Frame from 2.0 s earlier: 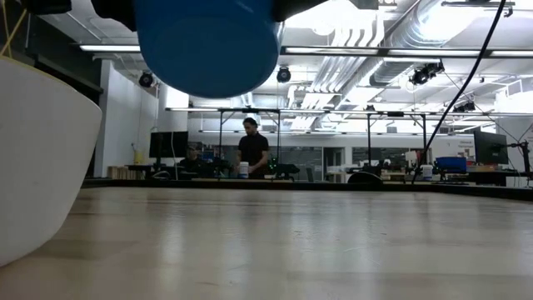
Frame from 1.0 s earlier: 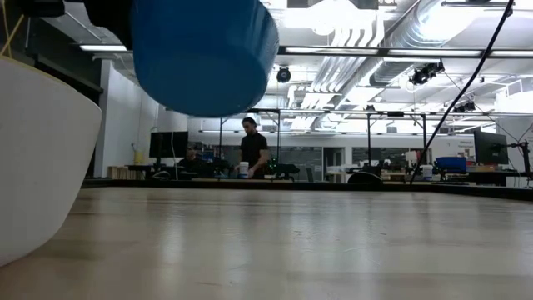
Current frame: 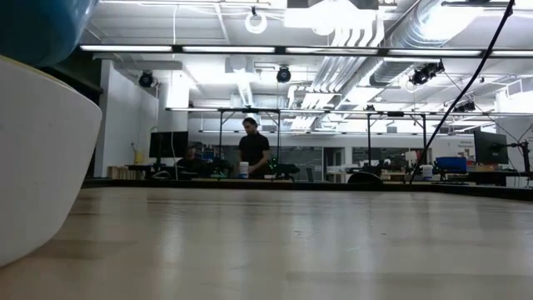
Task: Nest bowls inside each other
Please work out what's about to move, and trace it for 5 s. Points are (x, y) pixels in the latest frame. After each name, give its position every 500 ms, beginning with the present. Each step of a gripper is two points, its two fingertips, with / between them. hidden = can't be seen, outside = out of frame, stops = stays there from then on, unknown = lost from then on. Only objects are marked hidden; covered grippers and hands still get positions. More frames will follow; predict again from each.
blue bowl: (21, 17) (8, 58) (3, 74) (4, 71) (7, 97) (8, 113) stops
large white bowl: (17, 158) (19, 160) (19, 160) (19, 160) (28, 162) (33, 163) stops
yellow bowl: (4, 142) hidden hidden hidden hidden (17, 136) stops
robot's left gripper: outside outside outside outside outside outside outside outside outside (89, 22)/(9, 11) outside
robot's right gripper: outside outside outside outside outside outside outside outside outside outside (324, 0)/(322, 14)

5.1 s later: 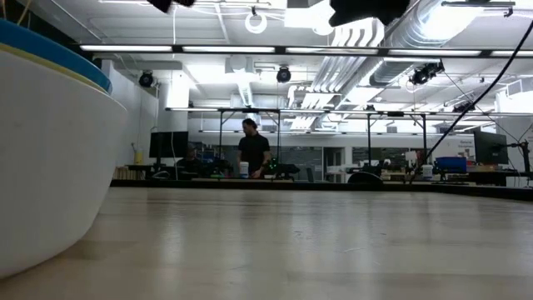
robot's left gripper: (159, 2)/outside (205, 42)/(180, 30) (233, 17)/(220, 4) (245, 26)/(236, 14) (246, 20)/(237, 8) (245, 14)/(236, 1) (245, 13)/(236, 0) (244, 11)/outside (244, 10)/outside (244, 10)/outside outside
robot's right gripper: (332, 3)/(329, 17) (382, 51)/(376, 61) (412, 55)/(406, 66) (442, 35)/(427, 50) (460, 25)/(440, 43) (470, 47)/(448, 63) (506, 54)/(476, 72) outside/(503, 44) stops

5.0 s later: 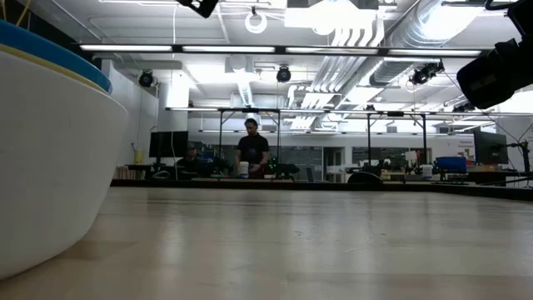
robot's left gripper: outside outside (151, 29)/(126, 14) (119, 38)/(91, 23) (112, 55)/(86, 43) (112, 61)/(87, 50) (109, 85)/(86, 76) (106, 90)/(83, 81) (95, 89)/(68, 79) (105, 86)/(83, 76) (105, 91)/(82, 82)

